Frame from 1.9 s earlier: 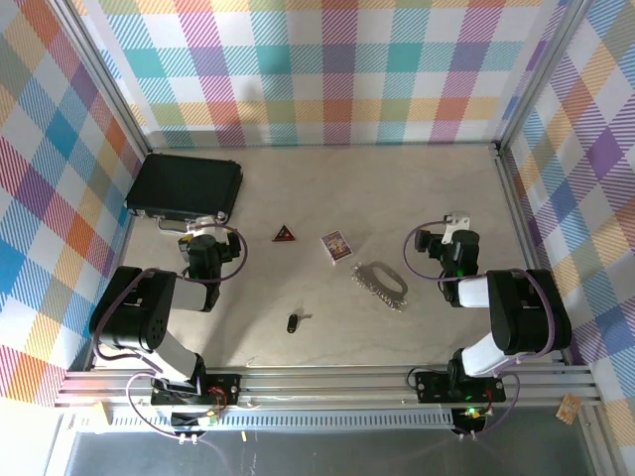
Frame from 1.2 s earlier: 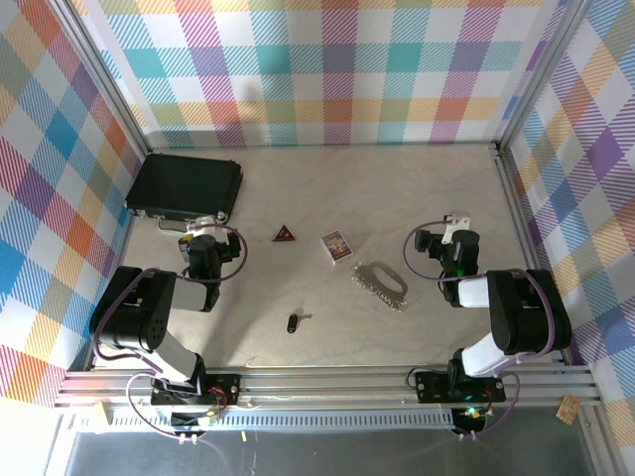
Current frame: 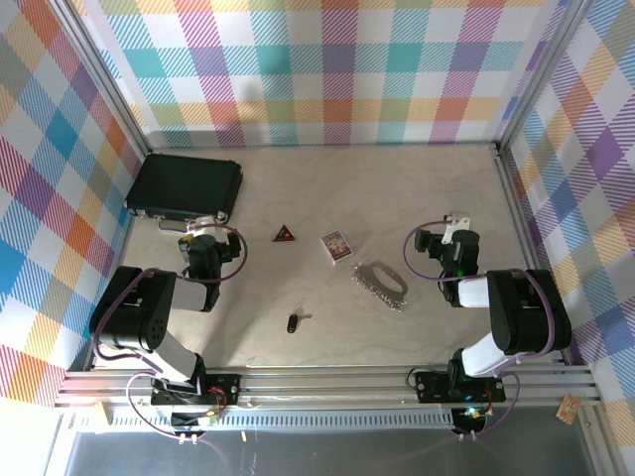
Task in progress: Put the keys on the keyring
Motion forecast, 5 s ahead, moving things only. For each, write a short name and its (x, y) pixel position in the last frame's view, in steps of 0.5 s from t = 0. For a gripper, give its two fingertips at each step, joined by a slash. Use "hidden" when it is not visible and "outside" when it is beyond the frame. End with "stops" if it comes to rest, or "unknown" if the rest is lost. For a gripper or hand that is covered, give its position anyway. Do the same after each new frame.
robot's left gripper: (193, 237)/(227, 231) (193, 236)/(227, 231) (193, 236)/(227, 231) (193, 236)/(227, 231) (193, 224)/(228, 219) (235, 226)/(268, 223) (270, 270)/(297, 273) (319, 275)/(337, 277) (320, 269)/(337, 272) stops
robot's right gripper: (425, 228)/(458, 231) (425, 228)/(458, 231) (425, 228)/(458, 231) (425, 228)/(458, 231) (430, 212)/(466, 216) (395, 232)/(431, 236) (373, 288)/(407, 285) (379, 290)/(412, 291) (370, 268)/(388, 268) (362, 263)/(373, 262) (360, 261)/(367, 260)

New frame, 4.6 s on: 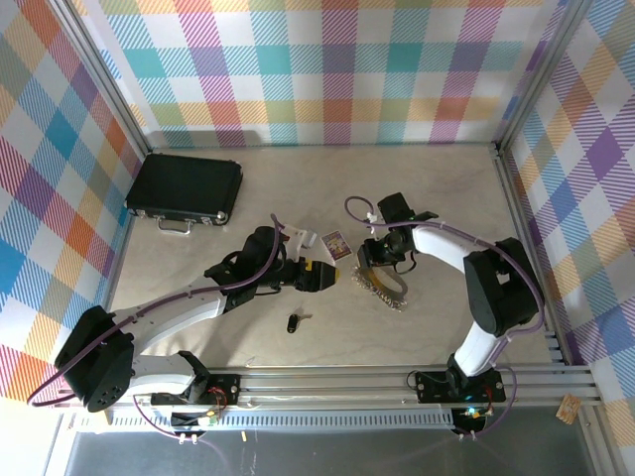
large metal keyring with small rings: (380, 285) (380, 285) (380, 285) (380, 285) (380, 285) (377, 284) (352, 283) (355, 310) (344, 317) (333, 306) (337, 312)
robot's left gripper: (322, 269)/(338, 273) (323, 268)/(339, 272) (324, 267)/(340, 272) (324, 267)/(340, 271) (324, 267)/(339, 271) (318, 263)/(334, 269) (308, 259)/(318, 272) (307, 269)/(312, 287) (320, 285)/(322, 302) (331, 294)/(333, 308) (335, 293)/(336, 303)
robot's right gripper: (361, 262)/(371, 261) (359, 262)/(367, 261) (358, 265)/(365, 264) (358, 266)/(363, 265) (357, 266)/(360, 266) (357, 264)/(357, 263) (347, 260)/(348, 259) (339, 281)/(339, 280) (343, 292)/(343, 291) (343, 296)/(343, 295) (342, 300)/(342, 299)

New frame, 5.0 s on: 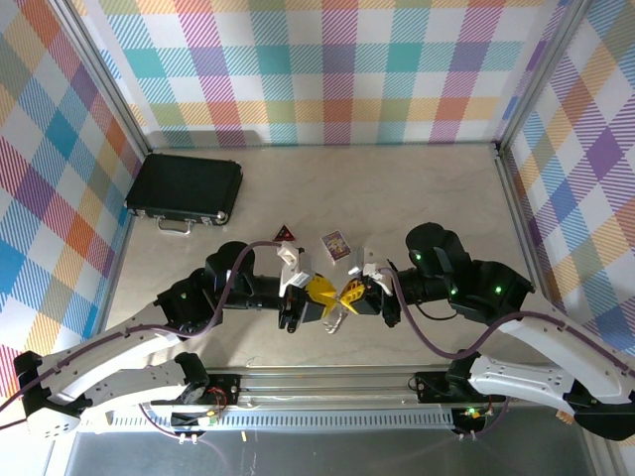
robot's left gripper: (335, 293)/(336, 303) (336, 298)/(336, 299) (337, 298)/(337, 299) (336, 297)/(336, 297) (330, 299)/(330, 300) (329, 292)/(329, 292) (332, 289)/(332, 289) (332, 291)/(332, 291) (321, 286)/(323, 304) (319, 289)/(321, 302) (324, 294)/(324, 300)
robot's right gripper: (342, 300)/(342, 299) (341, 298)/(341, 298) (341, 298)/(341, 298) (339, 305)/(340, 291) (344, 306)/(347, 285) (339, 303)/(340, 285) (337, 295)/(338, 286) (336, 291)/(336, 290) (332, 292)/(332, 292) (329, 300)/(329, 299) (327, 300)/(327, 299)

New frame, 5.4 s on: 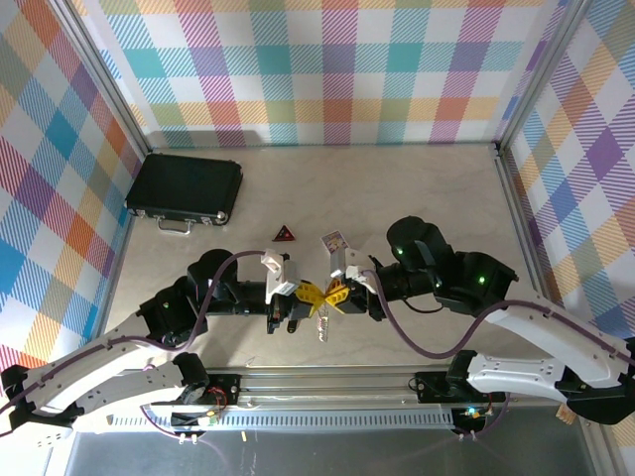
large metal keyring with small rings: (323, 312) (322, 310) (323, 310) (326, 314) (329, 317) (321, 312) (322, 314) (324, 316) (326, 319) (322, 308) (309, 291)
robot's left gripper: (324, 299)/(324, 299) (322, 298)/(322, 298) (322, 296)/(322, 296) (322, 295)/(322, 295) (316, 291)/(317, 302) (320, 292)/(321, 304) (320, 293)/(321, 304) (322, 299)/(322, 302) (322, 301)/(322, 301) (318, 293)/(319, 293) (303, 275)/(304, 275)
robot's right gripper: (327, 302)/(327, 297) (329, 306)/(330, 282) (326, 301)/(327, 286) (325, 295)/(325, 294) (330, 301)/(330, 300) (328, 301)/(328, 300) (328, 303)/(328, 302) (327, 302)/(327, 301) (327, 303)/(327, 302) (330, 315)/(333, 284) (331, 315)/(345, 286)

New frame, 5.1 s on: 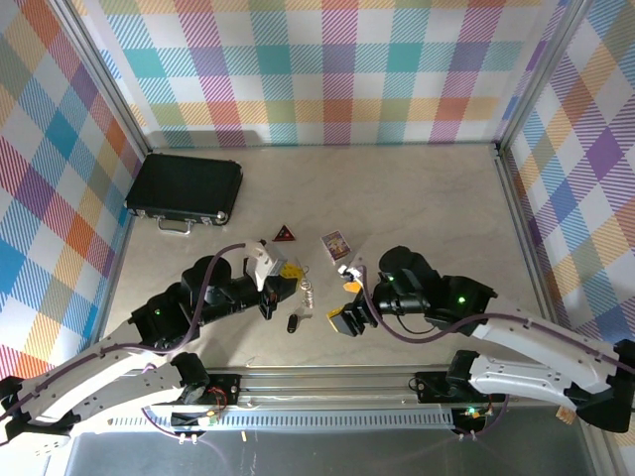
large metal keyring with small rings: (307, 288) (290, 277) (274, 266) (260, 257) (253, 252) (247, 251) (247, 253) (246, 251) (246, 251) (246, 252) (252, 256)
key with black tag: (297, 321) (297, 321) (297, 321) (297, 321) (297, 321) (297, 321) (296, 322) (295, 323) (296, 326) (302, 326) (323, 323)
robot's left gripper: (301, 271)/(301, 272) (278, 252)/(278, 252) (257, 243)/(258, 243) (247, 236)/(247, 236) (242, 233)/(242, 233) (239, 235)/(239, 235) (237, 235)/(237, 235) (236, 236)/(236, 236) (234, 235)/(234, 235) (234, 236)/(234, 236) (240, 243)/(240, 243)
robot's right gripper: (329, 316)/(344, 289) (320, 321)/(334, 301) (302, 312)/(311, 300) (286, 309)/(292, 299) (289, 317)/(294, 308) (289, 317)/(293, 310) (289, 317)/(292, 312) (291, 318)/(292, 316) (291, 318)/(291, 318) (302, 320)/(302, 319) (325, 315)/(326, 315)

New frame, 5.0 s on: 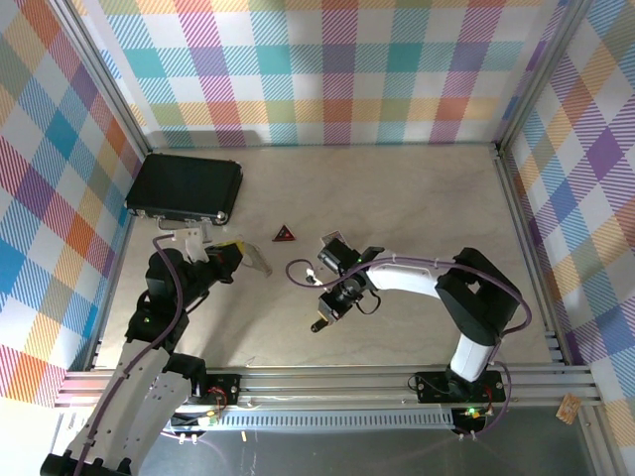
large metal keyring with small rings: (252, 256) (255, 266) (264, 266) (267, 267) (272, 273) (271, 271) (277, 275) (275, 274) (276, 275) (286, 281) (303, 291)
key with black tag: (323, 323) (335, 319) (335, 319) (335, 319) (335, 319) (335, 319) (335, 319) (335, 319) (335, 319) (339, 313) (346, 301)
robot's left gripper: (239, 242)/(239, 242) (248, 249)/(248, 249) (255, 251)/(255, 251) (258, 250)/(258, 250) (265, 257)/(265, 257) (267, 257)/(267, 257) (269, 257)/(269, 257) (269, 258)/(269, 258) (269, 258)/(269, 258) (272, 257)/(272, 257) (295, 268)/(295, 269)
robot's right gripper: (324, 315)/(325, 315) (336, 312)/(337, 311) (333, 310)/(341, 305) (340, 316)/(352, 311) (335, 311)/(343, 309) (338, 315)/(344, 313) (340, 312)/(343, 312) (338, 311)/(341, 310) (339, 311)/(340, 311) (340, 302)/(340, 302) (347, 293)/(348, 292)

